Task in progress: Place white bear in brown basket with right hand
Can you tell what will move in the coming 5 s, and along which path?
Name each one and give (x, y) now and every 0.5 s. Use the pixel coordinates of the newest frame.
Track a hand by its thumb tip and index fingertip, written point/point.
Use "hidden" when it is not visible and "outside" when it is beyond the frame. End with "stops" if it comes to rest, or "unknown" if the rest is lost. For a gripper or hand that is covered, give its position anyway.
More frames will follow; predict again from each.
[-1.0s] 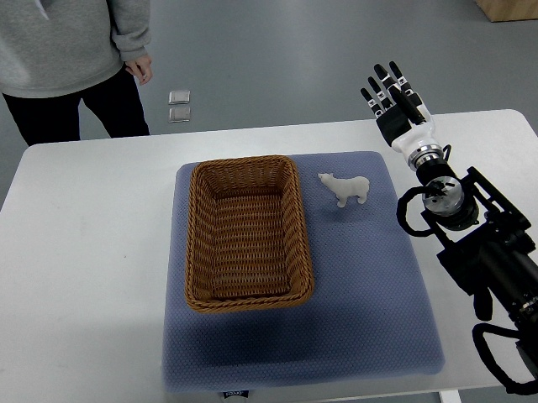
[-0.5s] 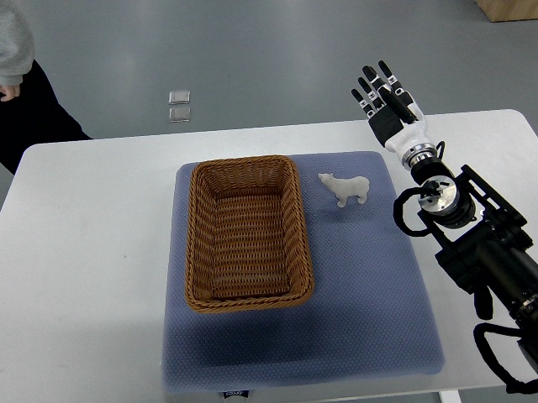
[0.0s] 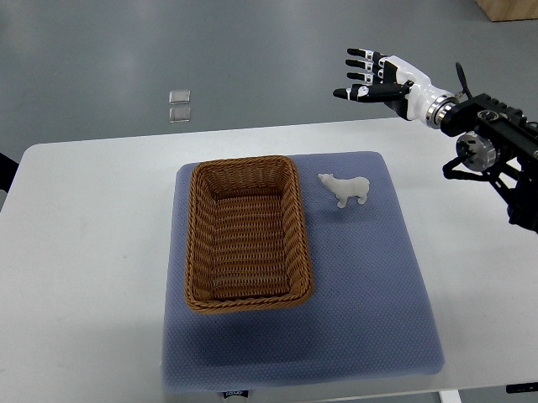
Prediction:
white toy bear: (345, 189) (345, 189) (345, 189) (345, 189) (335, 178) (310, 152) (286, 125) (258, 147) (227, 203) (225, 222) (223, 224)
black and white robot hand: (335, 93)/(349, 51) (363, 162)/(330, 119) (358, 176)/(332, 140) (353, 190)/(333, 161) (341, 188)/(325, 163) (318, 163)/(302, 136) (294, 139)/(279, 109) (267, 161)/(252, 132) (238, 216)/(221, 188) (246, 215)/(224, 180) (283, 163)/(255, 113)

